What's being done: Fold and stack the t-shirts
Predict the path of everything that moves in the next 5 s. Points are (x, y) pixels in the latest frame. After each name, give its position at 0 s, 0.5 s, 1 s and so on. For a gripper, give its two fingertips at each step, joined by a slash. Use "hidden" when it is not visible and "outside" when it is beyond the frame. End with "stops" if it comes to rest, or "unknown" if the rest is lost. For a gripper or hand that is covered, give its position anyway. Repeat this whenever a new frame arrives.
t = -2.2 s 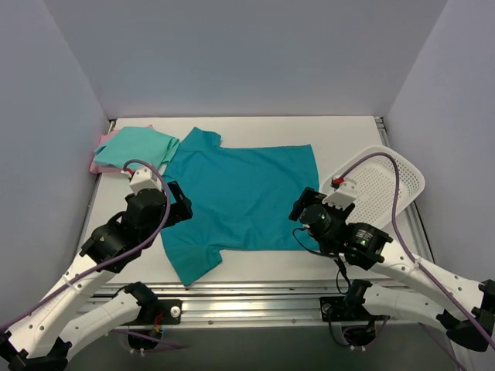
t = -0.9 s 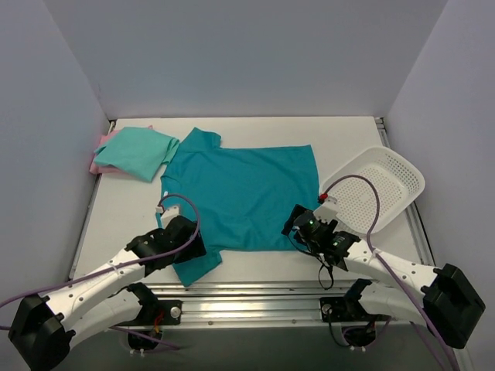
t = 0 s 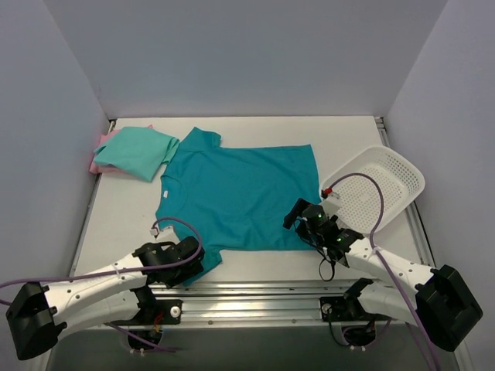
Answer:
teal t-shirt: (234, 201) (234, 201) (234, 202) (235, 199) (236, 196) (237, 196) (235, 195) (235, 195) (236, 194) stops
robot's left gripper: (180, 280)/(199, 270) (193, 284)/(212, 275) (195, 281)/(198, 279) (191, 250)/(191, 250) (189, 233)/(189, 233) (190, 231)/(190, 231) (178, 227)/(178, 227) (175, 229)/(175, 229) (176, 229)/(176, 229) (177, 228)/(178, 228) (188, 210)/(188, 210)
robot's right gripper: (285, 219)/(305, 229) (285, 221)/(304, 230) (285, 221)/(304, 230) (295, 220)/(315, 232) (299, 238)/(320, 251) (300, 246)/(318, 259) (298, 242)/(317, 255) (291, 241)/(304, 249) (303, 249)/(303, 249) (306, 241)/(306, 241) (302, 227)/(302, 227)

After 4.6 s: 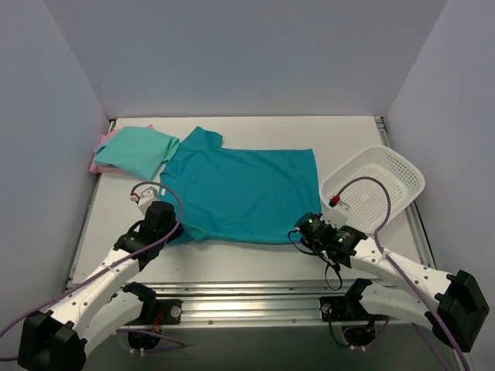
teal t-shirt: (237, 192) (237, 190) (236, 183) (235, 180) (235, 177) stops
robot's left gripper: (178, 225)/(179, 225) (188, 210)/(188, 210) (190, 195)/(190, 195) (186, 184)/(186, 184) (186, 178)/(186, 178) (186, 176)/(189, 174) (184, 150)/(190, 146) (174, 139)/(184, 133) (181, 129)/(190, 124) (187, 128)/(195, 123) (196, 130)/(200, 127)
robot's right gripper: (305, 237)/(305, 237) (302, 225)/(302, 225) (307, 208)/(307, 208) (301, 200)/(301, 200) (302, 192)/(302, 192) (293, 182)/(311, 194) (290, 177)/(309, 189) (285, 156)/(305, 167) (281, 162)/(301, 171) (283, 154)/(304, 164) (287, 152)/(307, 162)

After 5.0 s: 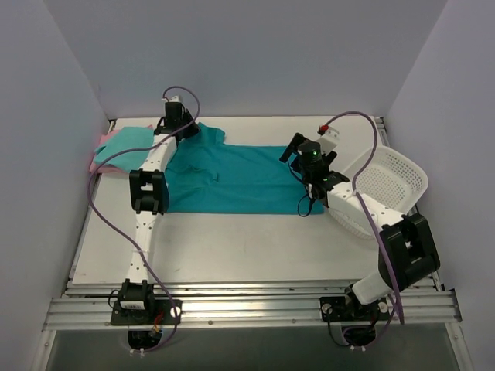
teal t-shirt: (236, 175) (236, 175) (236, 175) (236, 175) (236, 175) (236, 176) (237, 178) (237, 180) (238, 184) (239, 189) (239, 189)
robot's left gripper: (197, 130)/(200, 128) (195, 131)/(195, 131) (192, 131)/(192, 131) (192, 131)/(192, 131) (192, 131)/(192, 131) (192, 131)/(192, 131) (189, 130)/(189, 130) (185, 133)/(185, 133) (181, 151)/(181, 151) (184, 176)/(184, 176) (159, 195)/(182, 185)
robot's right gripper: (287, 151)/(307, 162) (287, 153)/(306, 164) (297, 138)/(314, 150) (300, 139)/(316, 150) (304, 144)/(307, 146) (305, 146)/(305, 146) (306, 141)/(306, 141) (312, 142)/(312, 142) (316, 161)/(316, 161) (299, 179)/(319, 192) (297, 179)/(318, 192)

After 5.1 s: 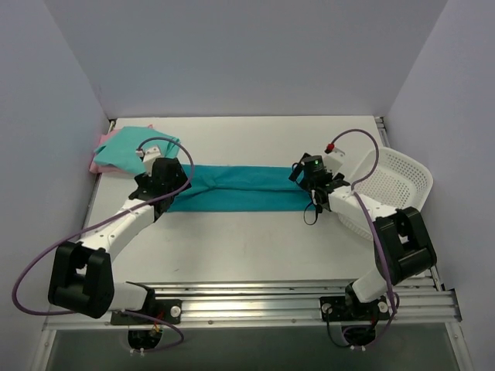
robot's left gripper: (158, 192)/(182, 181) (166, 184)/(188, 174) (153, 188)/(173, 175) (152, 185)/(172, 172) (153, 185)/(173, 172) (154, 187)/(173, 174) (157, 189)/(176, 177) stops
robot's right gripper: (297, 175)/(318, 189) (227, 151)/(247, 157) (193, 175)/(212, 177) (197, 180)/(205, 180) (204, 189)/(204, 189) (200, 205)/(208, 204) (215, 220)/(223, 219) (196, 200)/(204, 199) (191, 204)/(199, 203) (190, 203)/(197, 202) (186, 197)/(193, 196)

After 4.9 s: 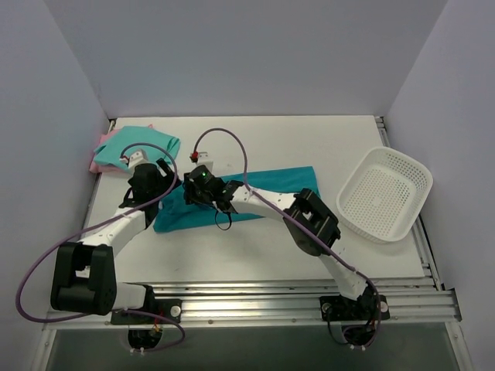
teal t-shirt: (237, 198) (237, 198) (237, 198) (237, 200) (237, 202) (237, 202) (238, 204) (239, 206) (240, 209) (239, 214) (238, 217)
robot's right gripper: (185, 197)/(193, 196) (195, 192)/(202, 192) (198, 189)/(205, 188) (200, 194)/(207, 193) (195, 200)/(201, 199) (197, 203)/(203, 202) (202, 204)/(202, 204) (204, 204)/(204, 204) (213, 228)/(213, 228) (196, 253)/(214, 247) (191, 244)/(209, 237)

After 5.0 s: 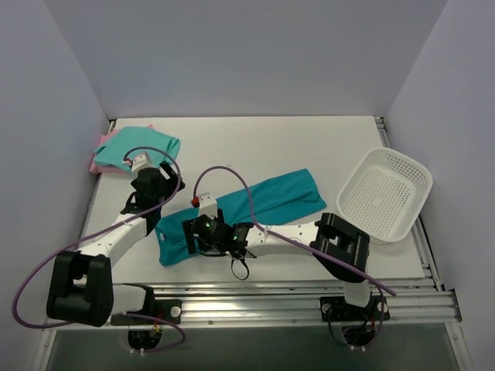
robot's right gripper: (189, 242)/(207, 235) (188, 233)/(205, 227) (190, 235)/(202, 231) (194, 235)/(194, 235) (192, 249)/(192, 249) (177, 272)/(189, 265) (191, 231)/(216, 222) (191, 231)/(215, 223) (192, 235)/(195, 234) (193, 237)/(194, 236) (183, 253)/(185, 253)

